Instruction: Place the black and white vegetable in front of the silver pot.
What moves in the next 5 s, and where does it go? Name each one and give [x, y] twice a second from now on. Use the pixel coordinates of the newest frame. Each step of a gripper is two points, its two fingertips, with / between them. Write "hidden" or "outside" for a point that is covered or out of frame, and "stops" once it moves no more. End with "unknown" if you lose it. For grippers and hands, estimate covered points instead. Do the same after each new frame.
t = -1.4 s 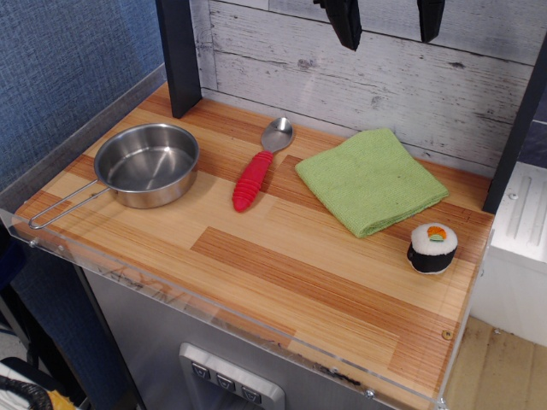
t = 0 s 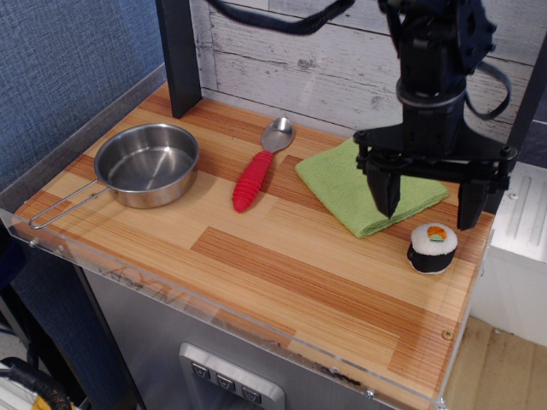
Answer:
black and white toy sushi roll: [432, 249] [432, 246] [432, 243] [428, 246] [415, 224] [385, 164] [323, 109] [253, 85] [193, 85] [174, 92] [178, 107]
black robot gripper: [388, 217]/[463, 229] [391, 244]/[461, 258] [403, 265]/[457, 277] [404, 270]/[452, 279] [393, 249]/[438, 255] [363, 190]/[411, 191] [305, 136]/[349, 133] [237, 109]/[278, 103] [179, 108]/[218, 101] [162, 116]/[198, 108] [163, 128]/[203, 122]

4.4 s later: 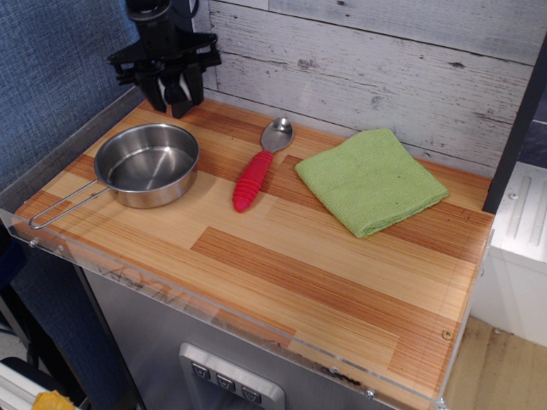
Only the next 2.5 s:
black and white toy sushi roll: [174, 89] [176, 105] [188, 117] [199, 122] stops
black robot gripper: [162, 113]/[198, 105] [162, 126]/[200, 121] [167, 135]/[216, 130] [176, 136]/[228, 129] [179, 109]/[232, 99] [183, 71]/[240, 58]

